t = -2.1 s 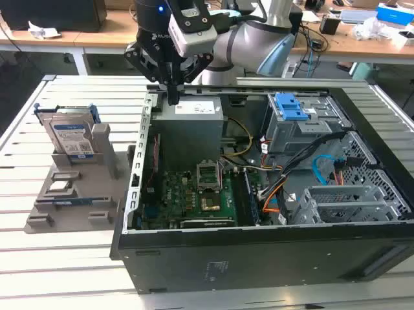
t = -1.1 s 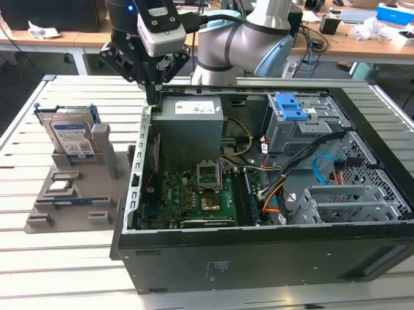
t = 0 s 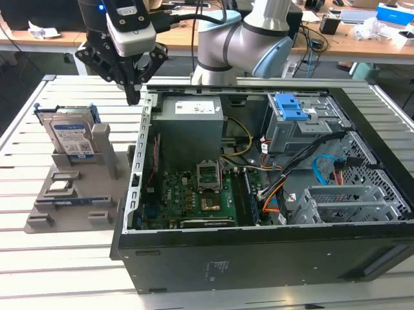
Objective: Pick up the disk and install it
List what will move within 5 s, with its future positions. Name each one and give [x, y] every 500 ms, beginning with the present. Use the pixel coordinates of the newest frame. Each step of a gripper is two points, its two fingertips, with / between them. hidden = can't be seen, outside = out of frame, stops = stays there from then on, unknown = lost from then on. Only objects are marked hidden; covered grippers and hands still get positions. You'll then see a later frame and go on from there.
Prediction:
gripper: [137, 102]/[137, 102] [131, 102]/[130, 102] [126, 102]/[125, 102] [121, 102]/[121, 102] [112, 103]/[112, 103] [104, 103]/[103, 103] [96, 103]/[96, 103] [90, 103]/[89, 103] [84, 103]/[84, 103] [78, 103]/[78, 103] [71, 103]/[71, 103]

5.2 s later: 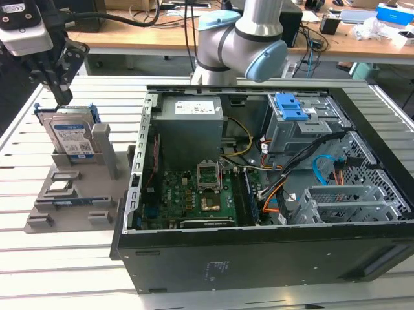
gripper: [67, 103]/[66, 103] [56, 103]/[56, 103] [46, 104]/[46, 104] [38, 103]/[37, 103] [30, 103]/[30, 103] [23, 102]/[23, 102] stops

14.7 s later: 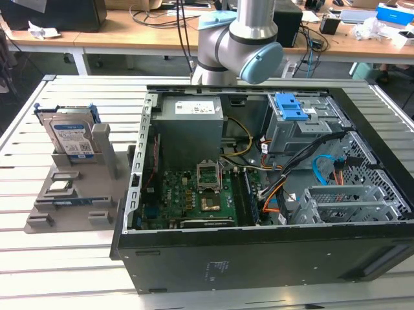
gripper: [14, 104]/[14, 104] [14, 104]/[14, 104] [14, 104]/[14, 104] [14, 104]/[14, 104] [14, 104]/[14, 104] [14, 105]/[14, 105] [14, 105]/[14, 105] [17, 101]/[10, 109] [20, 97]/[7, 112] [24, 95]/[12, 109] [30, 93]/[19, 107]

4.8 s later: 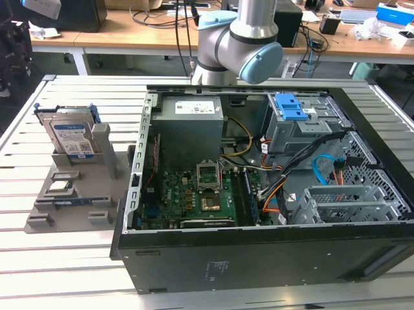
gripper: [28, 94]/[16, 108] [34, 93]/[22, 106] [40, 92]/[29, 105] [46, 91]/[35, 105] [50, 94]/[40, 107] [55, 97]/[46, 111] [58, 99]/[48, 112] [60, 100]/[51, 113] [63, 101]/[54, 115] [66, 103]/[57, 117] [69, 104]/[60, 117]

